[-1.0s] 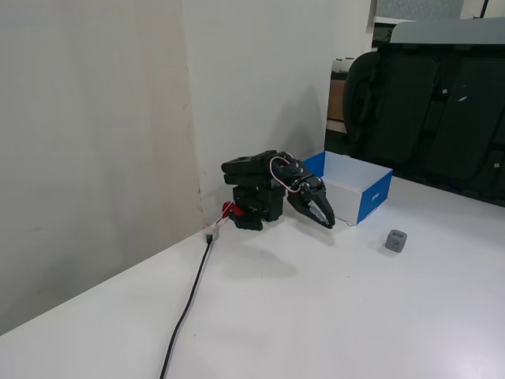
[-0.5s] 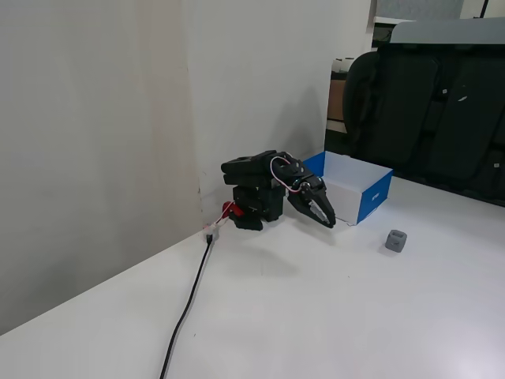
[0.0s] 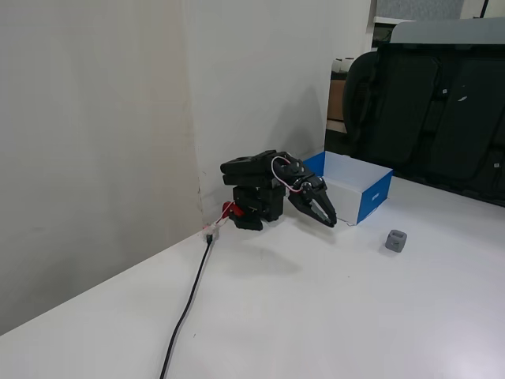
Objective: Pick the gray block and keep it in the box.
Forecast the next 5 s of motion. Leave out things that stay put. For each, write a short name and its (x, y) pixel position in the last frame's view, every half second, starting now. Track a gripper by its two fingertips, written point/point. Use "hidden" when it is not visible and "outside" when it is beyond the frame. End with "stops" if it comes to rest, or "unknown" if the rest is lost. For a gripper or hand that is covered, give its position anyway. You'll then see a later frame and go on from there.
gray block: (396, 241) (396, 241) (396, 241) (396, 241) (394, 240) (391, 234) (391, 220) (379, 182) (364, 192) stops
black robot gripper: (332, 227)/(335, 223) (348, 208)/(352, 204) (355, 219)/(378, 214) (367, 230)/(402, 224) (377, 237)/(409, 234) (379, 233)/(405, 231) (381, 219)/(402, 216) (370, 177)/(387, 166) (356, 164)/(375, 149) (362, 172)/(368, 164) (350, 186)/(352, 180)

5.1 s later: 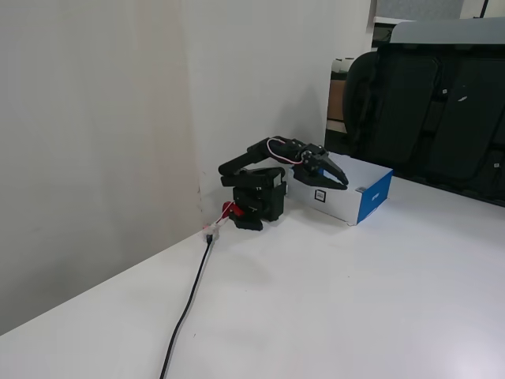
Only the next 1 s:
black robot gripper: (346, 189)/(348, 183) (335, 223)/(338, 218) (339, 220)/(342, 216)

